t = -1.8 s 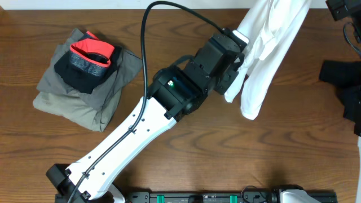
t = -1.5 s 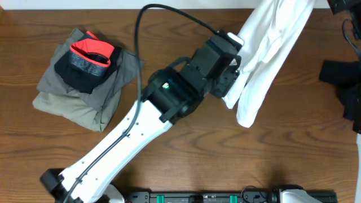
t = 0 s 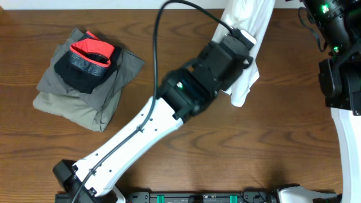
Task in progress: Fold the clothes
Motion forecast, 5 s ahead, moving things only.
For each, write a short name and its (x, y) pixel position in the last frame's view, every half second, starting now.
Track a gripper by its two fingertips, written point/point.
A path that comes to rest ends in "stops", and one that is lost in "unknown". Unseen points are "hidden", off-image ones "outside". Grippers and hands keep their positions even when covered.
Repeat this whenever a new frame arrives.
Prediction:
white T-shirt with robot print: (243, 44) (242, 50) (242, 52) (246, 52) (255, 53) (257, 54) (254, 59) (246, 56) (231, 63) (244, 87) (247, 104)
robot's left gripper: (219, 47)/(235, 59) (210, 48)/(211, 49) (170, 46)/(177, 52) (203, 47)/(228, 69) (225, 46)/(238, 60) (233, 48)/(246, 65) (237, 61)/(238, 61) (188, 49)/(189, 50) (175, 52)/(176, 53) (176, 88)/(177, 89) (202, 50)/(203, 51)
robot's right gripper: outside outside outside outside outside outside outside outside (334, 18)/(334, 18) outside (336, 23)/(336, 23)

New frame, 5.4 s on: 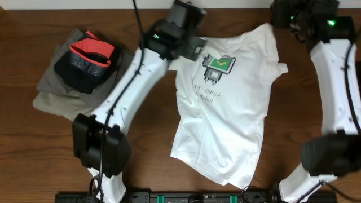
white T-shirt with robot print: (225, 103) (224, 100) (224, 100) (228, 99) (232, 98) (261, 98) (261, 98) (261, 98) (260, 98) (260, 98) (254, 99)
robot's left gripper: (170, 29)/(195, 43) (144, 49)/(170, 58) (150, 67)/(174, 76) (152, 70)/(176, 79) (152, 70)/(176, 79) (163, 74)/(186, 83) (196, 99)/(210, 105) (209, 107)/(219, 110) (211, 107)/(220, 111) (212, 108)/(212, 108) (176, 94)/(177, 94)
robot's right gripper: (272, 11)/(290, 12) (279, 50)/(296, 53) (271, 90)/(284, 94) (270, 95)/(276, 97) (296, 97)/(296, 97) (316, 85)/(325, 91) (289, 84)/(296, 89) (272, 91)/(280, 95) (273, 92)/(281, 96) (273, 100)/(281, 104) (277, 113)/(286, 118)

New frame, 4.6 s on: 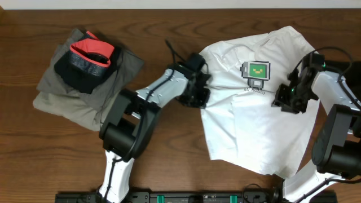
white T-shirt with robot print: (259, 98) (253, 99) (252, 99) (252, 99) (252, 99) (252, 99) (252, 99) (253, 100) (253, 100) (253, 100) (250, 100)
robot's left gripper: (207, 106)/(207, 106) (171, 93)/(172, 93) (176, 80)/(187, 82) (197, 109)/(204, 113) (186, 127)/(193, 131) (187, 129)/(195, 137) (188, 127)/(194, 135) (192, 128)/(196, 135) (205, 121)/(211, 131) (190, 125)/(196, 134) (186, 125)/(186, 125)
robot's right gripper: (272, 106)/(280, 110) (277, 112)/(286, 116) (266, 98)/(275, 102) (276, 86)/(284, 91) (277, 86)/(285, 90) (276, 87)/(284, 92) (276, 87)/(285, 92) stops

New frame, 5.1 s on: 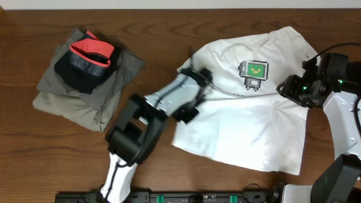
white T-shirt with robot print: (249, 100) (234, 101) (241, 104) (248, 107) (248, 107) (248, 107) (264, 106) stops
robot's left gripper: (178, 119)/(178, 120) (157, 112)/(159, 113) (151, 93)/(166, 100) (154, 79)/(174, 88) (167, 73)/(186, 83) (159, 71)/(178, 80) (156, 66)/(177, 75) (184, 69)/(200, 78) (204, 83)/(209, 88) (171, 75)/(172, 76) (195, 80)/(205, 90)
robot's right gripper: (277, 88)/(287, 94) (283, 100)/(295, 108) (283, 111)/(286, 113) (309, 121)/(316, 126) (279, 81)/(286, 85) (233, 117)/(238, 118) (274, 132)/(280, 133) (276, 104)/(288, 106) (274, 92)/(286, 95) (270, 89)/(283, 92) (265, 95)/(278, 98)

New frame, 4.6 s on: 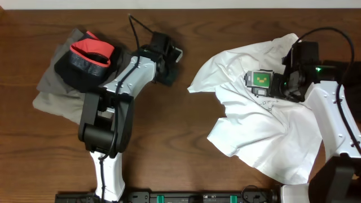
white T-shirt with robot print: (267, 106) (265, 106) (262, 105) (242, 105) stops
robot's left gripper: (168, 74)/(176, 78) (197, 81)/(208, 92) (181, 79)/(181, 79) (140, 78)/(141, 78) (133, 77)/(138, 78) (150, 56)/(167, 60) (191, 60)/(203, 69) (199, 62)/(207, 71) (198, 60)/(198, 60) (168, 42)/(170, 43) (195, 49)/(205, 60)
robot's right gripper: (268, 91)/(281, 94) (265, 95)/(278, 98) (265, 94)/(278, 97) (258, 118)/(271, 123) (305, 103)/(318, 110) (295, 83)/(308, 89) (276, 82)/(289, 89) (270, 84)/(284, 90) (271, 85)/(285, 91) (263, 112)/(276, 118) (262, 112)/(275, 118)

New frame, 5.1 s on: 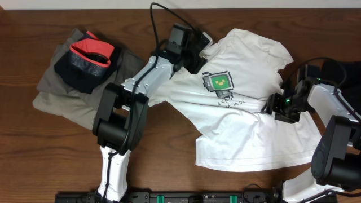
white T-shirt with robot print: (241, 104) (240, 103) (235, 101) (223, 94) (223, 94) (223, 93) (233, 88) (249, 80) stops
robot's left gripper: (197, 49)/(207, 60) (199, 61)/(200, 62) (181, 39)/(181, 40) (152, 31)/(155, 32) (136, 21)/(154, 27) (129, 24)/(150, 30) (129, 28)/(149, 33) (130, 33)/(152, 37) (143, 64)/(164, 70) (154, 89)/(170, 96) (151, 84)/(168, 92)
robot's right gripper: (261, 112)/(274, 117) (260, 112)/(272, 118) (260, 113)/(272, 119) (266, 109)/(278, 114) (292, 110)/(306, 120) (300, 119)/(304, 122) (326, 75)/(326, 75) (324, 54)/(341, 67) (295, 80)/(309, 93) (274, 103)/(289, 114) (266, 123)/(282, 132)

